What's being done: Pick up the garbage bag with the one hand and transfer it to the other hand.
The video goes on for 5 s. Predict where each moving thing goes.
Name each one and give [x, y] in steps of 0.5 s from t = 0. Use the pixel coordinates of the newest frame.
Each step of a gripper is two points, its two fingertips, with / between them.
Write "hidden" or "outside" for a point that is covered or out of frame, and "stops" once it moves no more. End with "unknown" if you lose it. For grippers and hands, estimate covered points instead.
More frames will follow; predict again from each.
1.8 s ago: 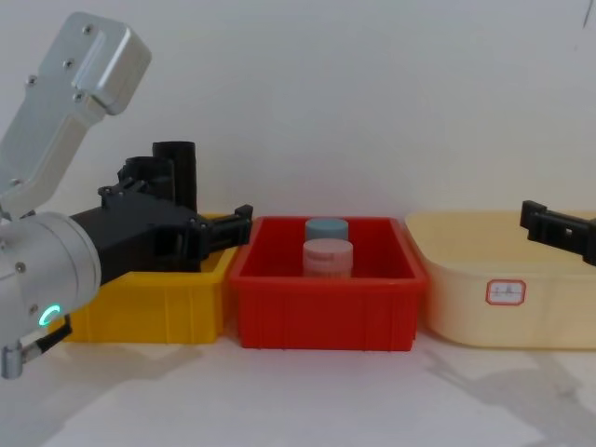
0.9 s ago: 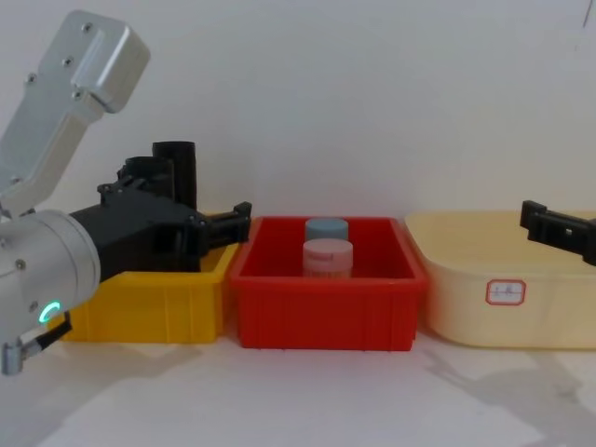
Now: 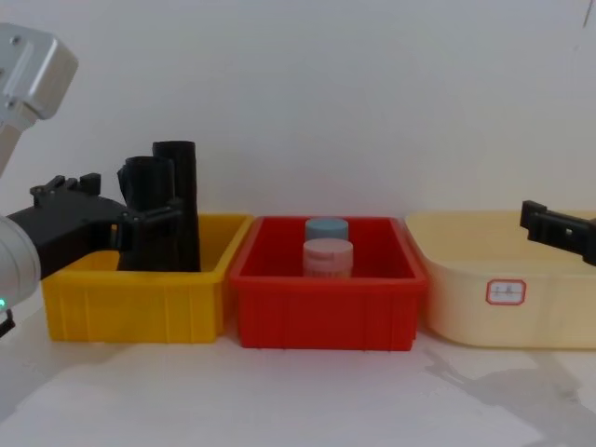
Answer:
black garbage bag roll: [149, 238] [149, 238] [149, 238] [149, 238] [149, 238] [149, 238] [149, 238] [150, 232] [157, 207] [195, 130] [264, 62]
robot's left gripper: [100, 178]/[177, 204] [107, 183]/[182, 203] [95, 178]/[169, 195] [80, 177]/[152, 192] [90, 180]/[160, 193] [100, 178]/[167, 190] [115, 178]/[180, 190] [124, 175]/[174, 183] [144, 149]/[177, 156] [181, 54]/[211, 61] outside

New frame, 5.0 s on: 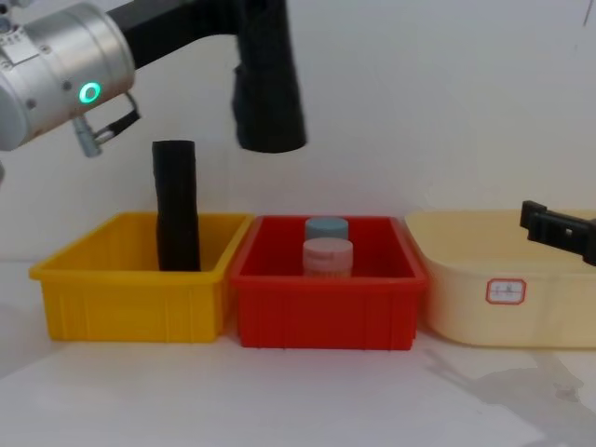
black garbage bag roll: [264, 62] [341, 79] [404, 94] [406, 98] [408, 102] [409, 104] [409, 104] [409, 104] [409, 104] [405, 105] [400, 105]
robot's left gripper: outside outside [385, 1]/outside [390, 11]/[422, 9] [391, 15]/[423, 13] stops
robot's right gripper: [523, 213]/outside [523, 213]/outside [523, 213]/outside [522, 212]/outside [473, 195]/[553, 169] [403, 192]/[478, 154] [393, 182]/[467, 142] [389, 173]/[462, 132] [378, 162]/[449, 126] [372, 156]/[428, 132] [370, 150]/[405, 136]

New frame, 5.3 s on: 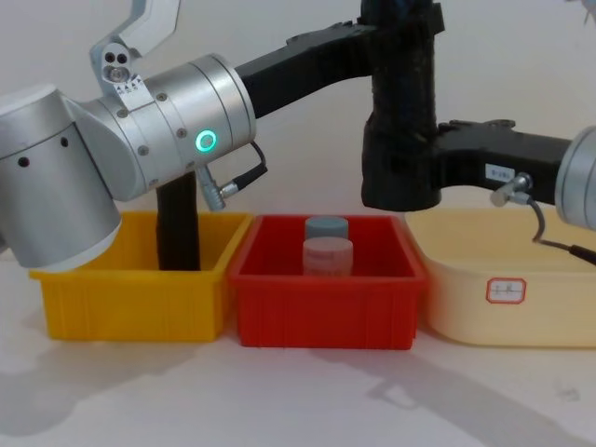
black garbage bag roll: [400, 102] [448, 92] [536, 102] [571, 176] [593, 266] stops
robot's left gripper: [382, 16]/[436, 12] [373, 17]/[444, 12] [373, 17]/[444, 13] [373, 17]/[444, 13] [373, 17]/[444, 13] [368, 17]/[440, 13] [303, 11]/[373, 8] [201, 6]/[271, 7] [132, 3]/[204, 5] [111, 1]/[184, 4] [106, 0]/[179, 4]
robot's right gripper: [372, 146]/[408, 132] [417, 132]/[453, 119] [507, 137]/[542, 128] [582, 163]/outside outside [579, 160]/outside [526, 121]/outside [466, 90]/[536, 80] [395, 104]/[461, 94] [330, 166]/[393, 149] [292, 221]/[350, 197]

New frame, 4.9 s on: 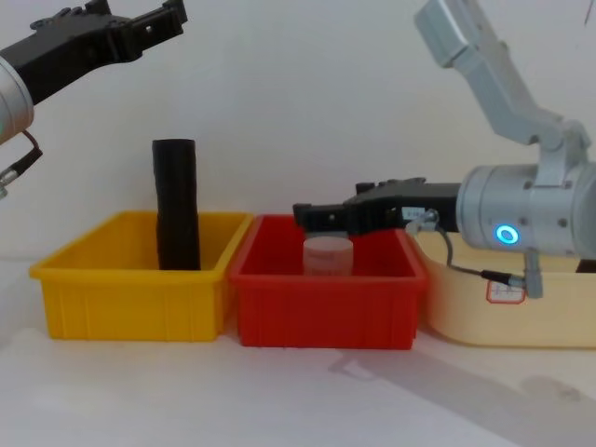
toothpick jar with pink lid: [328, 280] [328, 280] [328, 279] [329, 276] [330, 272] [340, 242] [365, 171] [398, 120] [454, 148] [468, 190] [482, 233]
robot's right gripper: [296, 213]/[355, 190] [288, 236]/[345, 212] [295, 241]/[351, 221] [298, 253]/[353, 235] [305, 254]/[346, 240] [308, 229]/[345, 218] [315, 140]/[354, 133] [380, 81]/[421, 76] [438, 119]/[480, 112] [466, 181]/[508, 171] [472, 203]/[533, 188]

